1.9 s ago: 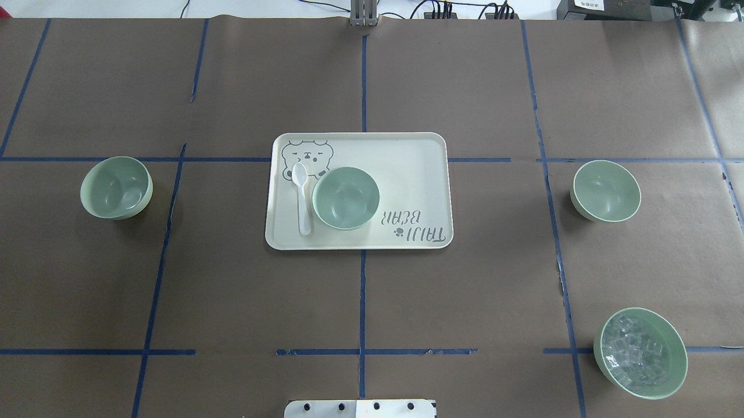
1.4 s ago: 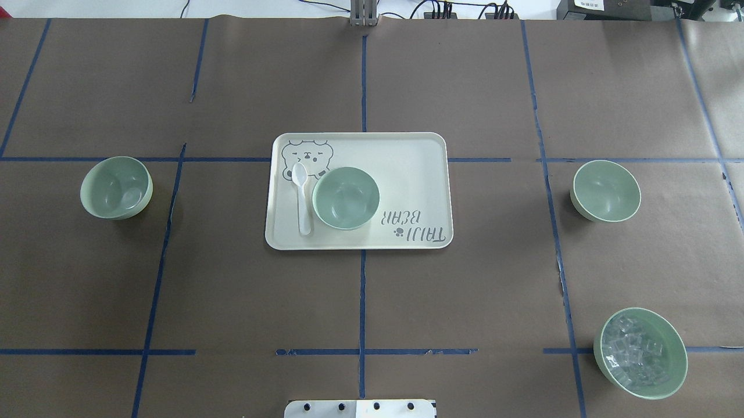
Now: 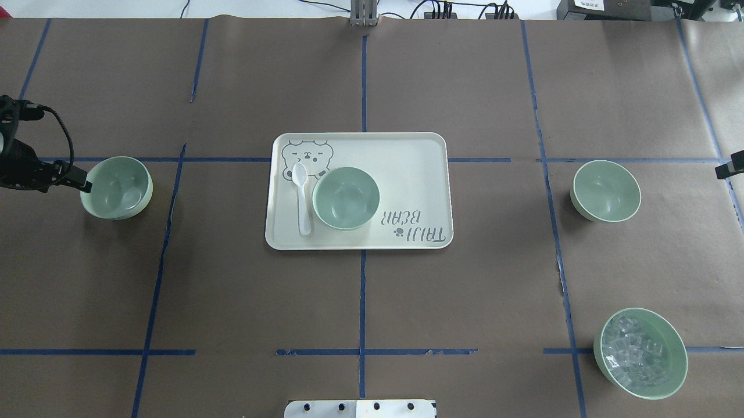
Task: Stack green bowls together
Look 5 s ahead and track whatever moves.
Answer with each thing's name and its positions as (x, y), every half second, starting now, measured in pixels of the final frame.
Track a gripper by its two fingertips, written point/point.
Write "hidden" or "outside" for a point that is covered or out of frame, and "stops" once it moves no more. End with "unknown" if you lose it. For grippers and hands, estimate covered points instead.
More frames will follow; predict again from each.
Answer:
green bowl: (116, 188) (116, 188) (121, 190) (129, 193) (149, 177) (181, 154) (252, 153) (312, 177) (339, 192) (344, 195) (344, 196)
green bowl: (606, 192) (606, 192) (606, 192) (606, 192) (606, 192) (606, 192) (604, 192) (608, 183) (617, 163) (618, 153) (615, 148)
robot's left gripper: (49, 187)/(89, 188) (58, 191)/(93, 192) (80, 195)/(99, 195) (102, 195)/(104, 195) (119, 183)/(121, 183) (149, 161)/(151, 161) (220, 168)/(223, 167) (285, 191)/(287, 190) (311, 210)/(313, 209) (312, 207)/(315, 206) (301, 205)/(328, 197)
robot's right gripper: (715, 175)/outside (652, 182)/(693, 183) (618, 188)/(658, 188) (615, 187)/(654, 187) (620, 189)/(660, 189) (612, 192)/(651, 193) (617, 196)/(631, 196) (625, 190)/(627, 190) (637, 165)/(639, 166) (637, 159)/(639, 160) (632, 154)/(634, 154)

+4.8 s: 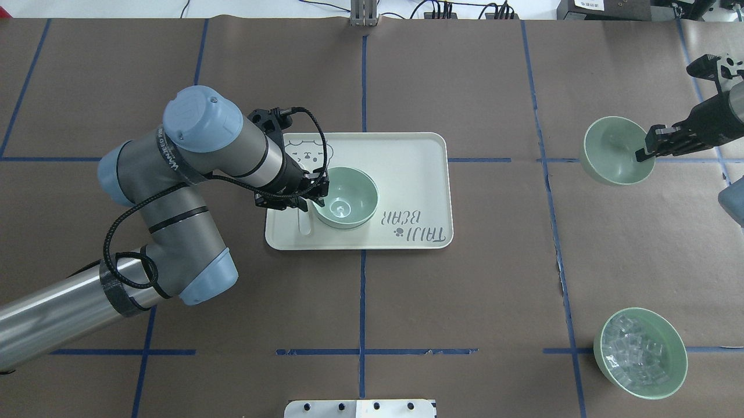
green bowl: (617, 151) (597, 143) (505, 131) (407, 147) (365, 162) (351, 179) (345, 188) stops
robot's left gripper: (308, 207)/(321, 203) (280, 187)/(321, 173) (215, 145)/(260, 135) (108, 115)/(157, 115) (49, 109)/(98, 113) (44, 108)/(93, 113) (44, 108)/(93, 113) (41, 108)/(91, 113) outside/(34, 112) outside outside
robot's right gripper: (636, 157)/(637, 157) (615, 144)/(617, 144) (519, 142)/(521, 142) (419, 159)/(421, 160) (387, 177)/(390, 178) (380, 185)/(382, 185) (360, 184)/(386, 190) (369, 163)/(411, 174) (461, 150)/(506, 150) (606, 135)/(648, 124) outside

